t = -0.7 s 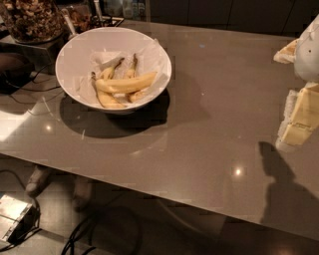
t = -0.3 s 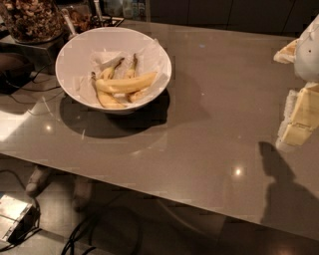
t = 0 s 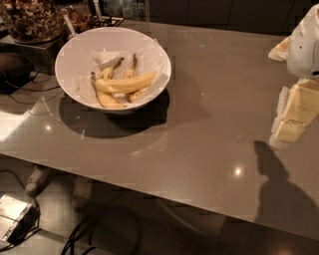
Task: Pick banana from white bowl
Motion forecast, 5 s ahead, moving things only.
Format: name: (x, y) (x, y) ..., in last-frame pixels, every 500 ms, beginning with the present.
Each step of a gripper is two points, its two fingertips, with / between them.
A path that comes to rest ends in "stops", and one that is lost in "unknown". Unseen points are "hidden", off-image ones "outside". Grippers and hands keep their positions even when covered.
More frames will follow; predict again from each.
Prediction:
robot gripper with yellow fingers: (278, 144)/(270, 56) (250, 134)/(236, 49) (224, 122)/(210, 41) (200, 110)/(187, 33) (175, 98)/(164, 25) (157, 91)/(148, 22) (138, 84)/(131, 19) (123, 83)/(121, 27) (117, 87)/(119, 37) (118, 95)/(122, 53) (122, 102)/(126, 68)

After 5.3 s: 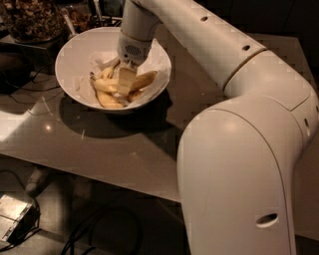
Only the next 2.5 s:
yellow banana: (125, 84) (124, 79) (128, 71) (129, 64) (139, 65) (148, 69)
robot gripper with yellow fingers: (122, 98)/(125, 78) (122, 91)/(125, 77) (126, 83)/(129, 69) (128, 79)/(130, 64) (136, 82)/(139, 66) (145, 86)/(148, 70)

